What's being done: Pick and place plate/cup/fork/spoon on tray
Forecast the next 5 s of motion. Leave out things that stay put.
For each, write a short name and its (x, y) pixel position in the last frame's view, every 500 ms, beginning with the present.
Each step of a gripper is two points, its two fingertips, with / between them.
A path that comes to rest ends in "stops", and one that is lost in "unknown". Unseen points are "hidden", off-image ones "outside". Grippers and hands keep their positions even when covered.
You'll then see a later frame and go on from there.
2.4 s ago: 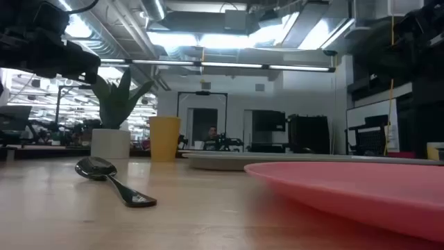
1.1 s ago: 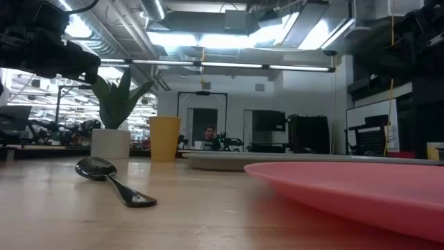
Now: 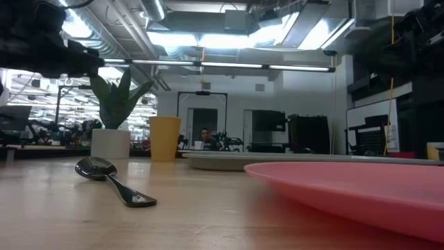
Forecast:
robot's left gripper: (105, 63)/(103, 63) (119, 71)/(118, 71) (108, 60)/(107, 59) (112, 54)/(110, 52) (112, 50)/(110, 49) (112, 50)/(110, 49) (112, 51)/(110, 50) (112, 52)/(111, 50) (117, 56)/(116, 55) stops
robot's right gripper: (352, 56)/(351, 57) (353, 37)/(352, 38) (353, 34)/(352, 35) outside outside (198, 65)/(198, 65) (177, 76)/(177, 76) (169, 71)/(167, 71) (150, 48)/(150, 47) (167, 72)/(166, 71) (165, 99)/(162, 96)

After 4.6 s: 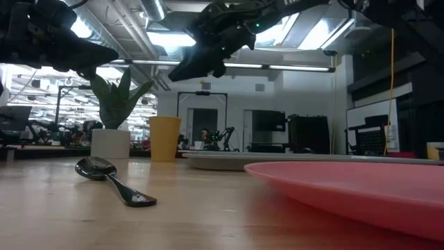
yellow cup: (164, 138) (164, 138) (165, 138) (172, 128) (205, 85) (308, 61) (334, 90) (337, 138) (337, 141) (334, 142) (333, 141)
robot's right gripper: (171, 75)/(168, 73) (163, 108)/(160, 104) (170, 118)/(167, 114) (175, 124)/(174, 122) (208, 73)/(208, 73) (306, 42)/(306, 42) (319, 89)/(319, 89) (320, 130)/(320, 130) (320, 133)/(322, 133) (313, 131)/(316, 131) (313, 131)/(316, 131)

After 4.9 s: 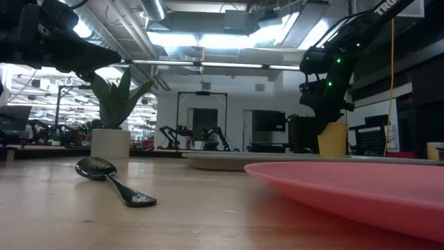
robot's right gripper: (313, 131)/(316, 131) (313, 116)/(315, 116) (300, 77)/(301, 81) outside/(364, 1) (417, 87)/(412, 97) (424, 136)/(425, 142) (392, 138)/(394, 143) (377, 135)/(379, 140) (386, 152)/(388, 157) (385, 162)/(387, 166) (387, 168)/(389, 172)

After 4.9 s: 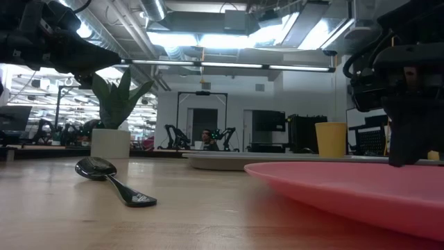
pink plate: (366, 194) (365, 195) (360, 196) (325, 182) (309, 139) (311, 121) (300, 139) (304, 146) (306, 153) stops
robot's right gripper: (386, 167)/(388, 171) (402, 170)/(402, 174) (400, 174)/(401, 179) (354, 152)/(354, 152) (329, 92)/(329, 92) (345, 90)/(345, 90) (341, 123)/(341, 123) (349, 138)/(349, 139) (349, 139)/(352, 141) (335, 123)/(338, 125) (331, 46)/(328, 50)

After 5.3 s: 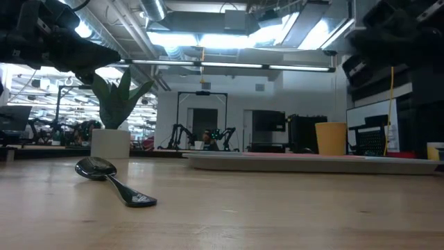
fork with orange handle: hidden hidden hidden hidden hidden hidden hidden hidden (11, 175) (25, 174) (45, 182)
robot's left gripper: (119, 56)/(118, 55) (115, 25)/(113, 22) outside outside outside outside outside outside outside outside outside
robot's right gripper: (353, 37)/(348, 41) (356, 22)/(351, 26) (346, 26)/(342, 30) (349, 25)/(345, 29) (349, 31)/(345, 35) (349, 30)/(345, 35) (349, 31)/(345, 35) (349, 32)/(345, 36) (349, 40)/(345, 44) stops

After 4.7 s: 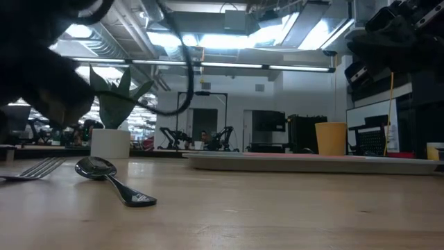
metal spoon: (114, 181) (114, 181) (115, 181) (117, 181) (118, 181) (176, 177) (233, 173) stops
fork with orange handle: (25, 174) (58, 188) (73, 188) (87, 188) (101, 188) (166, 182) (232, 175) stops
robot's left gripper: outside (10, 181)/(10, 181) outside (11, 194)/(11, 194) (89, 190)/(89, 190) (170, 182)/(170, 182) (203, 157)/(203, 157) outside (53, 62)/(53, 62) (70, 70)/(70, 70) (96, 71)/(96, 71)
robot's right gripper: (349, 42)/(345, 46) (350, 42)/(345, 46) (350, 48)/(346, 52) (350, 47)/(346, 52) (352, 46)/(348, 51) (353, 46)/(348, 51) (353, 48)/(349, 52) (352, 53)/(347, 57) (336, 26)/(333, 30) (340, 5)/(336, 10) (272, 40)/(272, 42)

